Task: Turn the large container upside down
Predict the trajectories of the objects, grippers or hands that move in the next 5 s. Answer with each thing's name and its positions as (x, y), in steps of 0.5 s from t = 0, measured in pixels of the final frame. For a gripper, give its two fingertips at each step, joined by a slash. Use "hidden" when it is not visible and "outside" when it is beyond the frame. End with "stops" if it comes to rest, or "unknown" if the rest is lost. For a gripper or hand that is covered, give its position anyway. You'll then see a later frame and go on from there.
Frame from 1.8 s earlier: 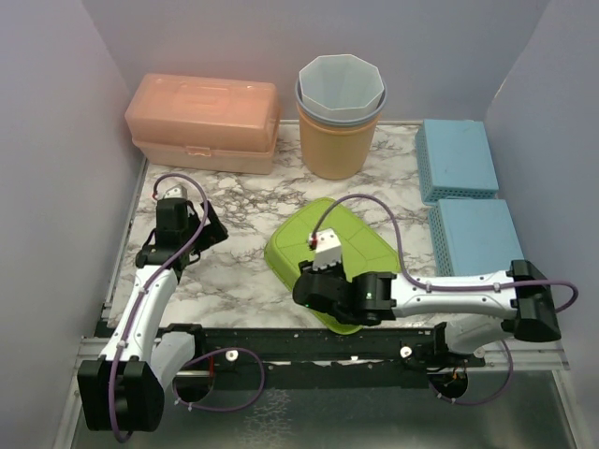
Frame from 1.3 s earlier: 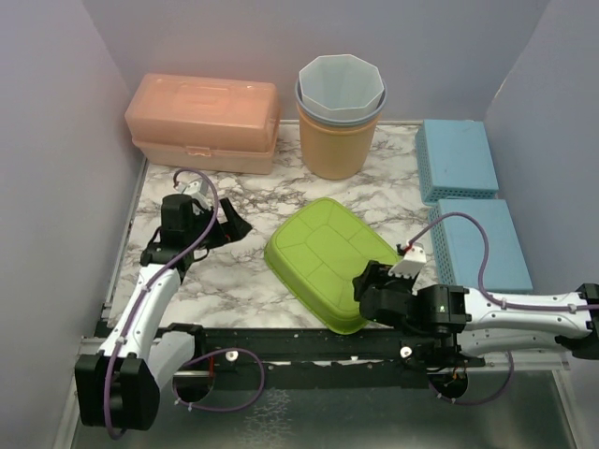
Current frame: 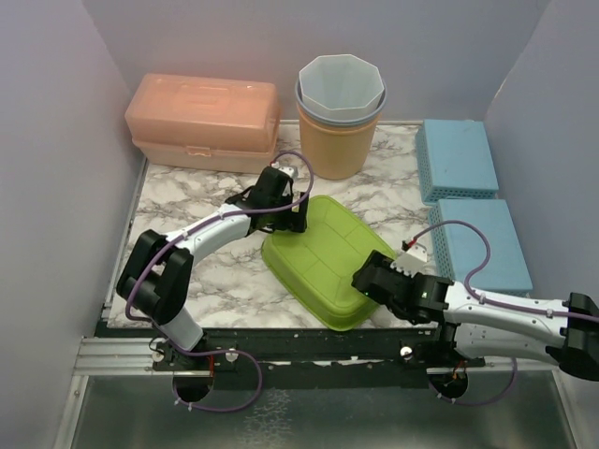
green plastic tub: (331, 262) (339, 260) (346, 258) (350, 256) stops
robot's left gripper: (276, 222)/(305, 226) (277, 230)/(306, 232) (283, 250)/(313, 244) (291, 256)/(320, 248) (279, 244)/(309, 236) (254, 237)/(284, 227) (255, 234)/(285, 225) (254, 229)/(284, 219) stops
robot's right gripper: (357, 274)/(385, 288) (368, 258)/(396, 273) (382, 235)/(410, 252) (388, 211)/(416, 230) (357, 129)/(380, 134) (318, 121)/(336, 115) (313, 86)/(329, 80) (302, 106)/(315, 100) (303, 106)/(313, 102) (310, 106)/(316, 104) (305, 110)/(305, 110)

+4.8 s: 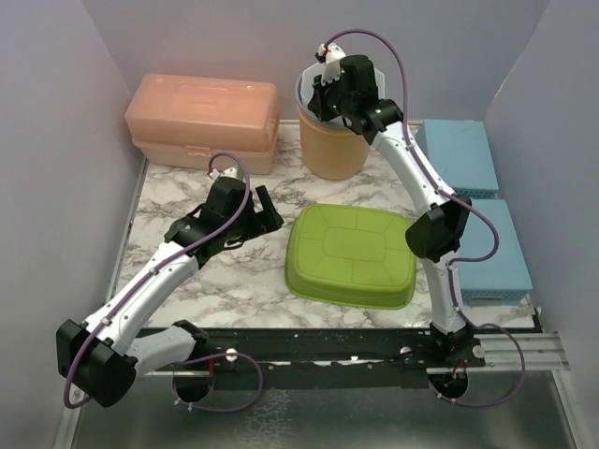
green plastic tub: (351, 255) (351, 255) (351, 258) (352, 265) (351, 268) (351, 271) (351, 271) (351, 271) (351, 271) (352, 270) (360, 250)
white octagonal bin: (341, 102) (330, 105) (309, 127) (282, 147) (252, 165) (221, 182) stops
grey round bucket: (339, 115) (328, 120) (309, 143) (285, 164) (255, 180) (226, 196) stops
orange round bucket: (337, 138) (328, 142) (310, 166) (287, 186) (259, 202) (230, 218) stops
robot's left gripper: (251, 230)/(281, 220) (245, 231)/(276, 221) (231, 222)/(264, 210) (199, 218)/(232, 199) (173, 213)/(205, 188) (137, 210)/(168, 180) (150, 191)/(186, 168) (251, 178)/(286, 180) (300, 268)/(333, 281) (278, 294)/(311, 301) (289, 270)/(321, 267)
robot's right gripper: (308, 108)/(308, 108) (300, 115)/(300, 115) (281, 140)/(281, 140) (263, 157)/(263, 157) (230, 183)/(230, 183) (203, 202)/(205, 199) (250, 178)/(267, 161) (339, 224)/(362, 226) (356, 277)/(374, 282) (345, 306)/(363, 311) (353, 279)/(376, 290)

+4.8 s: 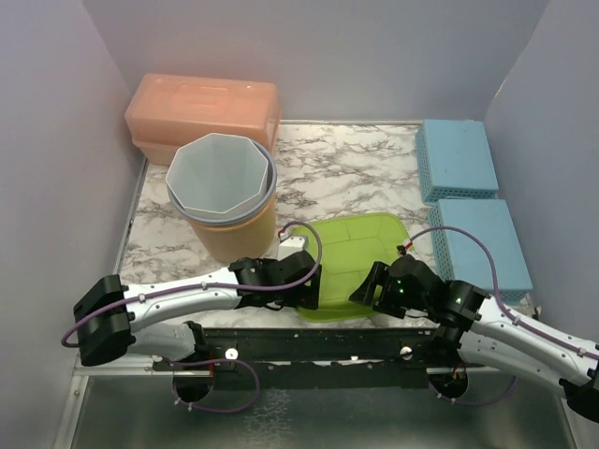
green plastic tub: (352, 267) (372, 225) (373, 216) (368, 188) (366, 169) (365, 155) stops
robot's left gripper: (283, 294)/(316, 298) (318, 238)/(350, 237) (303, 237)/(336, 237) (302, 206)/(337, 210) (284, 198)/(321, 201) (243, 183)/(285, 183) (188, 181)/(228, 171) (148, 185)/(184, 166) (160, 197)/(190, 179) (164, 186)/(182, 175) (171, 185)/(184, 177)
robot's right gripper: (352, 296)/(373, 305) (356, 244)/(378, 258) (352, 239)/(374, 249) (352, 218)/(376, 227) (342, 181)/(365, 187) (361, 173)/(383, 182) (336, 178)/(351, 184) (311, 197)/(325, 200) (307, 204)/(322, 207) (307, 205)/(322, 209) (308, 209)/(323, 212)

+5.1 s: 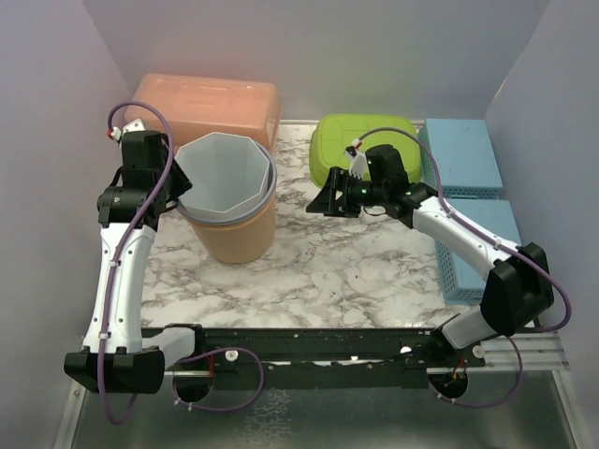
white octagonal bin: (222, 184) (226, 182) (214, 169) (208, 157) (202, 142) (196, 113) (217, 99) (279, 142) (315, 207) (339, 248) (341, 252)
grey round bucket: (226, 198) (226, 197) (216, 187) (215, 184) (216, 181) (217, 173) stops
orange round bucket: (230, 219) (230, 219) (221, 209) (220, 206) (220, 203) (222, 197) stops
robot's left gripper: (173, 186)/(185, 179) (182, 186)/(184, 185) (170, 169)/(170, 169) (154, 158)/(154, 158) (152, 154)/(152, 154) (144, 123)/(144, 123) (145, 96)/(145, 96) (225, 130)/(225, 130) (260, 191)/(260, 191) (293, 240)/(293, 240) (286, 248)/(286, 248)
robot's right gripper: (308, 210)/(323, 214) (277, 233)/(293, 237) (248, 230)/(264, 236) (262, 234)/(280, 238) (278, 188)/(294, 186) (284, 186)/(299, 181) (325, 179)/(346, 180) (383, 169)/(402, 180) (388, 169)/(407, 183) (369, 175)/(390, 187) (354, 188)/(377, 197)

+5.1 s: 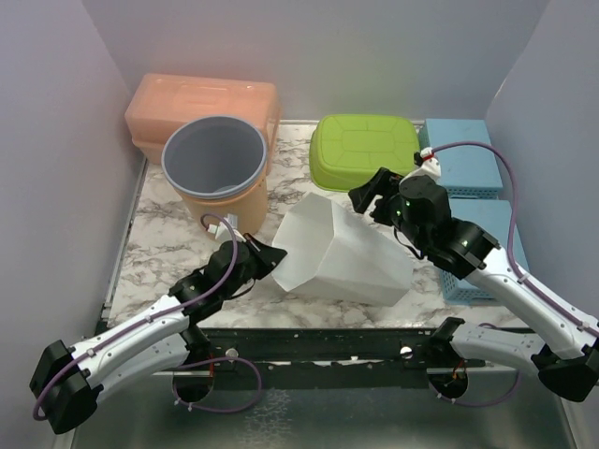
white octagonal bin: (341, 252) (335, 253) (327, 257) (321, 255) (320, 252) (322, 254) (323, 257) (323, 257) (323, 256) stops
robot's left gripper: (284, 251)/(284, 251) (280, 263)/(280, 263) (268, 278)/(277, 269) (260, 285)/(277, 270) (251, 283)/(272, 266) (225, 262)/(249, 245) (243, 250)/(267, 243) (266, 256)/(276, 255) stops
robot's right gripper: (352, 191)/(376, 200) (324, 210)/(348, 213) (311, 212)/(336, 213) (294, 236)/(310, 230) (294, 228)/(314, 224) (295, 228)/(317, 224) (303, 223)/(326, 221) (311, 220)/(337, 220) (359, 207)/(386, 215) (364, 231)/(380, 244) (367, 228)/(378, 236)

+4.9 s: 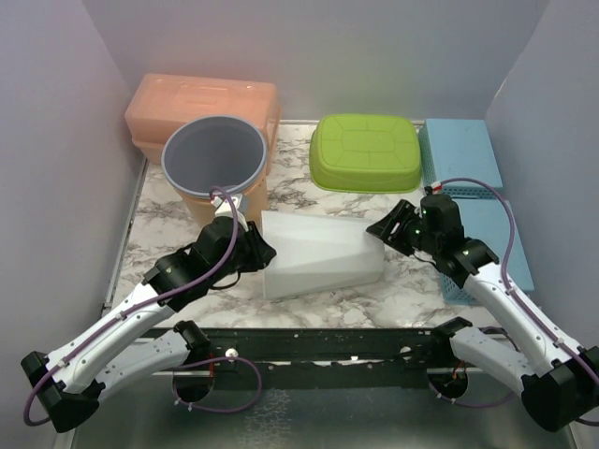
white octagonal bin: (320, 254) (324, 250) (329, 238) (326, 225) (324, 219) (321, 219) (309, 222) (291, 229) stops
robot's left gripper: (269, 252)/(275, 252) (271, 254)/(277, 253) (276, 255)/(281, 254) (279, 262)/(284, 261) (281, 265)/(285, 264) (283, 271)/(287, 270) (280, 278)/(285, 277) (278, 282)/(282, 280) (262, 283)/(281, 277) (216, 267)/(243, 251) (191, 257)/(222, 237)
robot's right gripper: (368, 229)/(380, 238) (373, 227)/(381, 233) (380, 202)/(388, 206) (375, 189)/(383, 191) (368, 185)/(375, 186) (358, 188)/(365, 187) (344, 192)/(350, 190) (322, 210)/(328, 207) (298, 205)/(313, 195) (272, 212)/(301, 191) (251, 218)/(280, 191)

